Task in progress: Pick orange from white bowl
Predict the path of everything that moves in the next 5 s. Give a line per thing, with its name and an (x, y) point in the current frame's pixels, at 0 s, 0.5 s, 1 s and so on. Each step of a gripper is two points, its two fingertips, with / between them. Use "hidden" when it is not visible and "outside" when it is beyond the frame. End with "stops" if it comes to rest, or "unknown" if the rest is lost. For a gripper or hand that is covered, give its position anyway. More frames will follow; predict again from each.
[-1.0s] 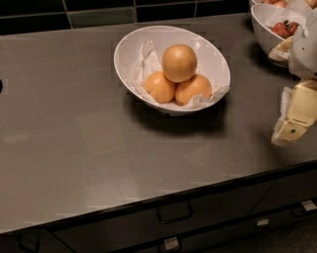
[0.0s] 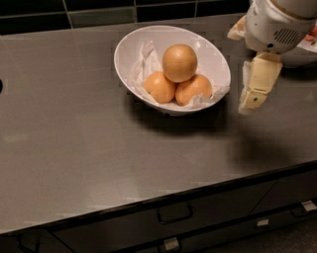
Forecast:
robot gripper: (244, 111)/(230, 36) (228, 99)/(214, 27) (223, 94)/(209, 23) (216, 91)/(199, 25) (208, 87)/(190, 26) (201, 85)/(183, 29) (198, 85)/(180, 34) (194, 85)/(177, 38) (191, 85)/(175, 42) (188, 85)/(175, 45) (185, 84)/(175, 48)

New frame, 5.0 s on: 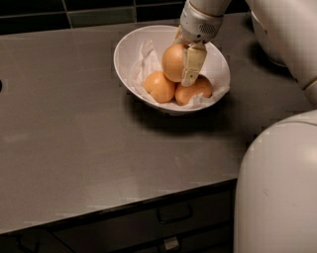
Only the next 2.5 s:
orange: (179, 63) (179, 63) (179, 63) (179, 63) (180, 53) (181, 43)
robot gripper: (185, 84)/(175, 48) (185, 83)/(175, 49) (184, 82)/(175, 50) (184, 81)/(175, 50) (184, 73)/(176, 40) (185, 66)/(176, 30)

